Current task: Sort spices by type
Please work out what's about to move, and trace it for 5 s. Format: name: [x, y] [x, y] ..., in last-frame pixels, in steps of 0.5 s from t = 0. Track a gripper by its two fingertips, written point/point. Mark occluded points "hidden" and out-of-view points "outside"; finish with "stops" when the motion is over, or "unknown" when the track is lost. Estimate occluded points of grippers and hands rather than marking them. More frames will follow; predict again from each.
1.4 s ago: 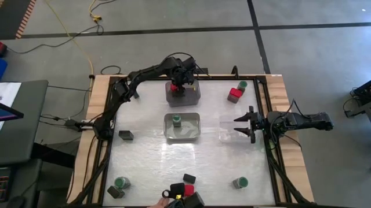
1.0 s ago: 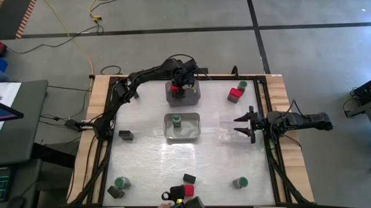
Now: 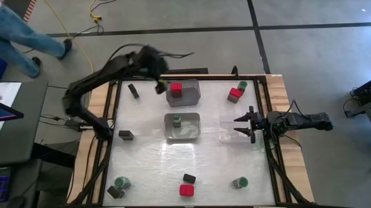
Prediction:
robot's left gripper: [167, 70]/[171, 82] [145, 91]/[149, 102] [143, 99]/[146, 110] [145, 102]/[148, 113] [151, 99]/[154, 111] [147, 104]/[149, 116] [147, 111]/[149, 124] stops
robot's right gripper: [234, 129]/[234, 120] [234, 129]/[233, 119] [233, 124]/[234, 115] [234, 118]/[235, 109] [227, 107]/[230, 99] [225, 110]/[231, 107] [224, 136]/[231, 134] [223, 150]/[232, 148] [214, 160]/[225, 153] [219, 157]/[232, 149] [222, 162]/[235, 155]

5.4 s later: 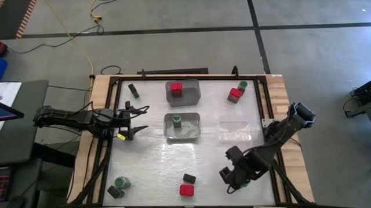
robot's right gripper: [227, 173]/[241, 165] [231, 183]/[245, 176] [235, 188]/[248, 181] [237, 185]/[246, 181] [227, 174]/[236, 170] [212, 139]/[219, 133] [203, 118]/[207, 110] [198, 124]/[200, 116] [191, 125]/[192, 118] stops

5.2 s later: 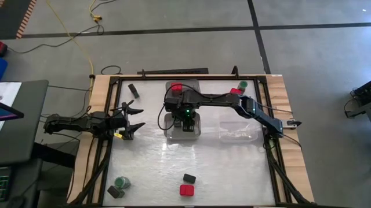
robot's left gripper: [143, 111]/[145, 122] [143, 111]/[145, 122] [143, 111]/[145, 123] [138, 109]/[140, 121] [146, 114]/[146, 128] [155, 138]/[155, 152] [149, 152]/[153, 163] [152, 149]/[157, 160] [151, 150]/[158, 162] [145, 157]/[150, 171] [135, 148]/[140, 164]
robot's right gripper: [190, 123]/[190, 115] [190, 124]/[191, 114] [188, 115]/[193, 105] [198, 129]/[207, 120] [208, 153]/[218, 146] [213, 164]/[222, 155] [216, 168]/[224, 158] stops

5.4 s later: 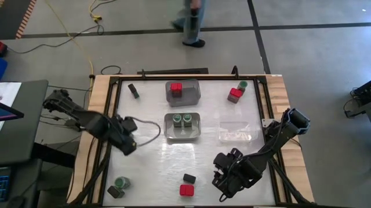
black spice tin: hidden hidden [126, 135] [126, 135] [128, 134] [143, 125] [179, 111] [197, 109] [202, 110] [205, 110] [208, 110]
robot's left gripper: [128, 129]/[135, 143] [124, 118]/[127, 133] [124, 123]/[124, 137] [124, 126]/[123, 138] [125, 129]/[124, 134] [139, 120]/[139, 124] [175, 104]/[175, 109] [192, 106]/[194, 111] [198, 106]/[199, 111] [201, 107]/[202, 112] [201, 107]/[203, 112]
robot's right gripper: [215, 171]/[222, 160] [211, 167]/[220, 158] [207, 162]/[216, 154] [207, 162]/[216, 154] [205, 161]/[214, 154] [213, 149]/[223, 142] [233, 130]/[241, 122] [225, 120]/[229, 112] [218, 114]/[221, 104] [207, 114]/[208, 104] [205, 112]/[205, 108]

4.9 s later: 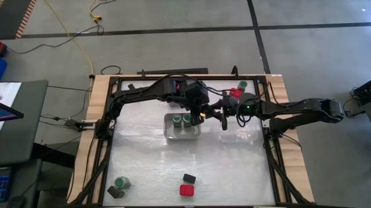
black spice tin: [208, 111] [212, 108] [216, 105] [225, 104] [232, 100] [235, 94] [233, 95] [229, 95] [225, 96] stops
robot's left gripper: [201, 107]/[203, 112] [202, 106]/[203, 112] [200, 99]/[203, 109] [194, 94]/[197, 103] [199, 89]/[204, 96] [214, 90]/[217, 97] [222, 90]/[224, 98] [223, 93]/[224, 102] [223, 96]/[224, 102] stops
robot's right gripper: [205, 112]/[205, 107] [205, 112]/[206, 107] [211, 108]/[211, 104] [225, 104]/[226, 100] [232, 106]/[232, 102] [233, 96]/[234, 91] [233, 95]/[233, 90] [228, 98]/[228, 93] [224, 98]/[224, 93] stops

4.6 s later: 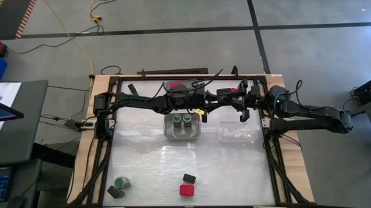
black spice tin: [224, 96] [224, 96] [222, 96] [211, 99] [207, 101] [206, 101] [205, 101] [205, 101] [205, 101] [206, 101] [214, 102]
robot's left gripper: [223, 97]/[224, 101] [223, 97]/[224, 102] [219, 97]/[220, 101] [205, 98]/[205, 102] [202, 100]/[202, 105] [202, 100]/[202, 104] [201, 99]/[202, 104] [203, 100]/[203, 105] [203, 100]/[203, 105] [204, 99]/[204, 104] [202, 95]/[203, 104]
robot's right gripper: [223, 100]/[223, 93] [223, 100]/[223, 93] [227, 100]/[227, 89] [230, 98]/[231, 88] [214, 103]/[215, 91] [209, 103]/[210, 91] [208, 104]/[209, 93] [207, 105]/[208, 94] [209, 103]/[209, 94] [210, 102]/[210, 96] [216, 103]/[217, 97]

